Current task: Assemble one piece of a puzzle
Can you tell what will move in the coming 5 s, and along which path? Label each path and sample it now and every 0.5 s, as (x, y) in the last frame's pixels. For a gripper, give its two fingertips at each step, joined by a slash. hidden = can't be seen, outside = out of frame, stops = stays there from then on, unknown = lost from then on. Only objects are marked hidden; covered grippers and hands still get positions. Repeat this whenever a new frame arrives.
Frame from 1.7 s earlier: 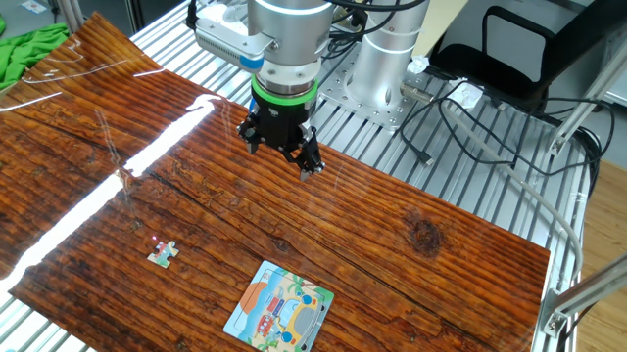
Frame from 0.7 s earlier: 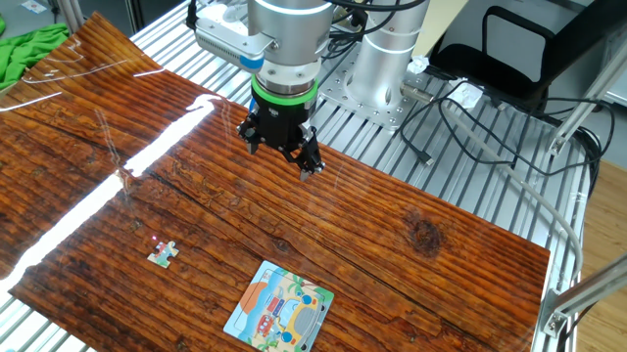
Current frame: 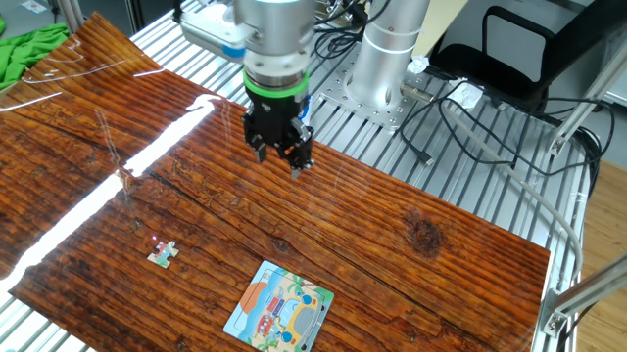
gripper: (297, 174)/(260, 156) (285, 172)/(273, 166) (279, 169)/(279, 169) (271, 176)/(271, 176) (262, 184)/(262, 184) (252, 193)/(252, 193) (240, 202)/(240, 202) (228, 208)/(228, 208) (214, 213)/(214, 213) (202, 218)/(202, 218) (202, 215)/(202, 215)

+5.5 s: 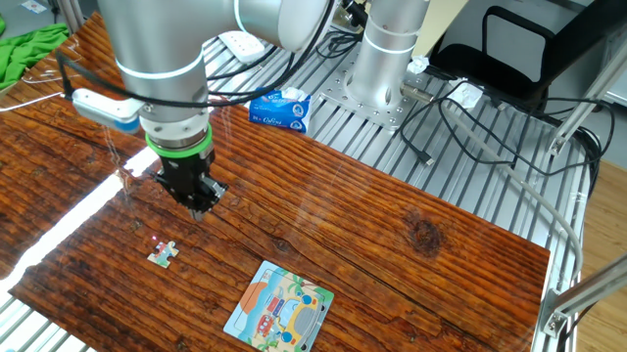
gripper: (200, 216)/(200, 216) (199, 217)/(199, 217) (198, 218)/(198, 218) (200, 215)/(200, 215) (199, 217)/(199, 217) (200, 215)/(200, 215) (199, 215)/(199, 215) (189, 224)/(189, 224) (179, 235)/(179, 235) (181, 240)/(172, 234) (186, 245)/(166, 233)

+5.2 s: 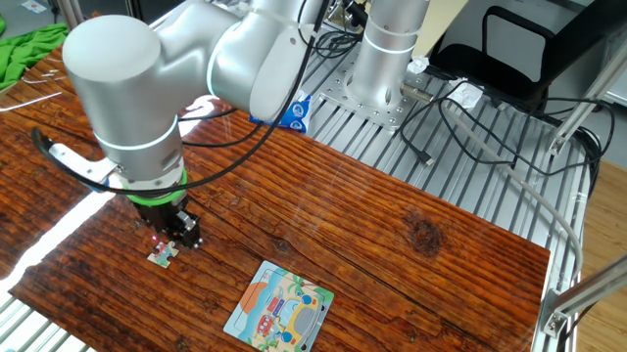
gripper: (188, 247)/(164, 232) (183, 254)/(158, 240) (181, 257)/(155, 244) (178, 256)/(152, 243) (181, 254)/(155, 241) (178, 252)/(161, 243) (178, 251)/(161, 243) (177, 251)/(161, 243) (178, 250)/(162, 243) (180, 251)/(164, 243) (193, 252)/(177, 243)

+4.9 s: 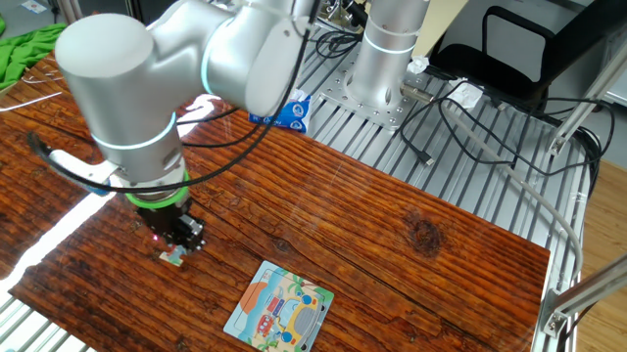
small jigsaw puzzle piece: (174, 253) (186, 257) (199, 262) (213, 270) (226, 278) (233, 282) (237, 286) stops
gripper: (191, 251)/(175, 242) (204, 255)/(188, 245) (218, 261)/(203, 250) (233, 269)/(217, 257) (244, 277)/(229, 265) (255, 284)/(240, 272) (255, 284)/(240, 272) (254, 288)/(239, 276) stops

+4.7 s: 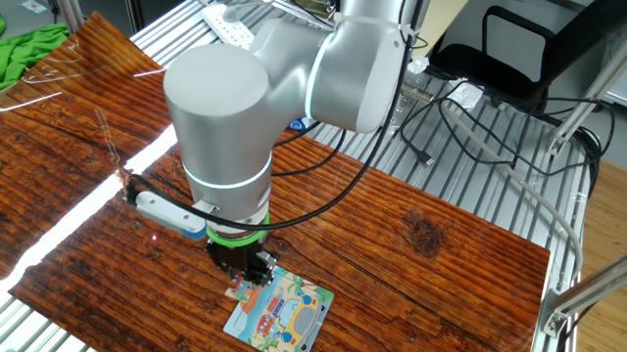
small jigsaw puzzle piece: (238, 290) (239, 290) (240, 292) (242, 293) (249, 302) (258, 314) (265, 321) (268, 323) (267, 325) stops
gripper: (256, 285)/(238, 277) (256, 285)/(238, 277) (256, 285)/(237, 277) (258, 287)/(240, 278) (277, 301)/(258, 292) (285, 312)/(267, 302) (288, 317)/(270, 307) (288, 322)/(270, 312) (287, 324)/(270, 314) stops

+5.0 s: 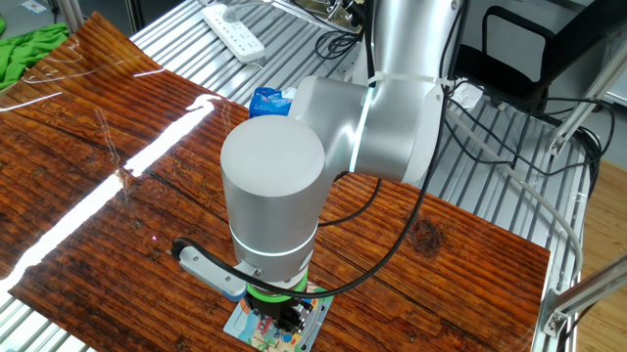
gripper: (287, 328)/(269, 318) (287, 330)/(269, 319) (287, 329)/(269, 318) (288, 328)/(270, 317) (288, 328)/(270, 318) (288, 329)/(270, 317) (293, 331)/(265, 313) (293, 330)/(268, 314) (283, 327)/(272, 320) (275, 327)/(275, 327) (273, 330)/(273, 330)

